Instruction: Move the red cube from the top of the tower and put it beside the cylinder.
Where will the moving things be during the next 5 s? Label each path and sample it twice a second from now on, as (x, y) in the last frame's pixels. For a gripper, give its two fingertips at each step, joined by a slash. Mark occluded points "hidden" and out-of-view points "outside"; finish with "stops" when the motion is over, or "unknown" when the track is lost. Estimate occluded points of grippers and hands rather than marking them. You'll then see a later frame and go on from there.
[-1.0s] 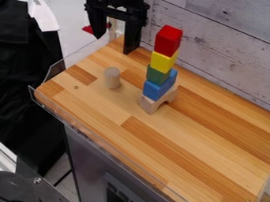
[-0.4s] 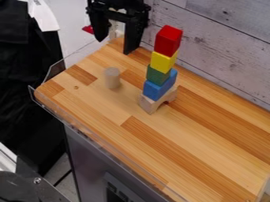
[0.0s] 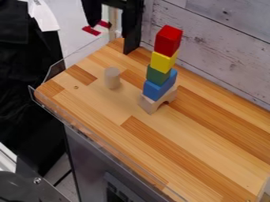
red cube: (168, 41) (168, 41) (168, 41) (168, 41) (168, 41) (168, 41) (168, 41) (166, 40) (156, 30) (132, 15) (103, 25)
black robot gripper: (93, 27)/(125, 38) (107, 22)/(140, 34) (122, 17)/(155, 31) (136, 14)/(168, 29) (145, 21)/(179, 36) (150, 28)/(184, 44) (151, 36)/(180, 49) (151, 42)/(175, 51) (142, 33)/(165, 41) (119, 17)/(141, 24) (90, 29)/(111, 34)

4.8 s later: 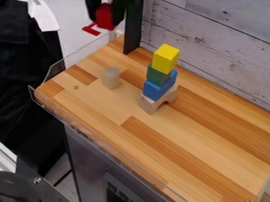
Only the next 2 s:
red cube: (107, 17) (96, 38) (89, 53) (89, 59) (89, 65)
black robot gripper: (94, 21)/(116, 25) (84, 42)/(104, 46) (78, 57)/(97, 61) (78, 63)/(97, 67) (78, 69)/(97, 73)

